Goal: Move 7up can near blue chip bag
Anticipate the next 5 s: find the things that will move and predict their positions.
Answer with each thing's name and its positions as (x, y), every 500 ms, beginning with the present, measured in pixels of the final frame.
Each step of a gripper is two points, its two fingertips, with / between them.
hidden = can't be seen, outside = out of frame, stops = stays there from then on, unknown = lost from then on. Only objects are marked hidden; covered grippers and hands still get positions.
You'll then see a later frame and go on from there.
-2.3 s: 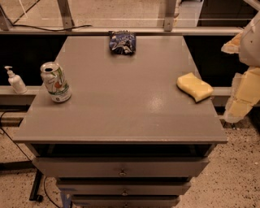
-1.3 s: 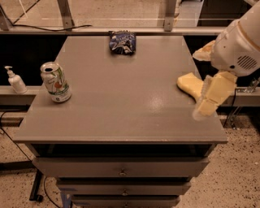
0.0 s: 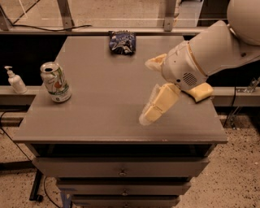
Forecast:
7up can: (56, 82) (56, 82) (56, 82) (56, 82) (56, 82) (56, 82) (57, 82) (63, 79) (86, 66) (94, 60) (116, 46)
robot gripper with yellow fingers: (142, 121)/(146, 64) (119, 117)/(128, 64) (96, 113)/(111, 63) (74, 109)/(93, 63) (52, 106)/(78, 63) (42, 102)/(66, 66) (44, 95)/(63, 70) (54, 86)/(69, 69) (77, 73)/(93, 56) (85, 68)/(101, 51) (107, 54)/(123, 37)

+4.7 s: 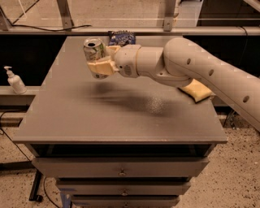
7up can: (96, 58) (123, 41) (144, 26) (146, 28) (147, 31) (147, 39) (144, 42) (144, 42) (143, 43) stops
robot gripper with yellow fingers: (88, 66)/(104, 49) (114, 48)/(130, 32) (136, 32)/(151, 19) (138, 33)/(152, 22) (139, 34)/(152, 25) (139, 41)/(152, 34) (136, 45)/(149, 38) (136, 46)/(149, 38) (134, 48)/(148, 39) (125, 57)/(147, 37) (134, 57)/(159, 34)

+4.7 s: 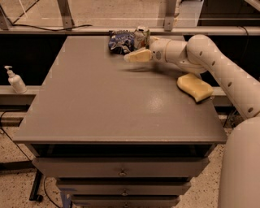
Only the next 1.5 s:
robot gripper with yellow fingers: (125, 58)/(148, 37) (138, 57)/(165, 32) (155, 58)/(189, 30) (167, 60)/(206, 28)

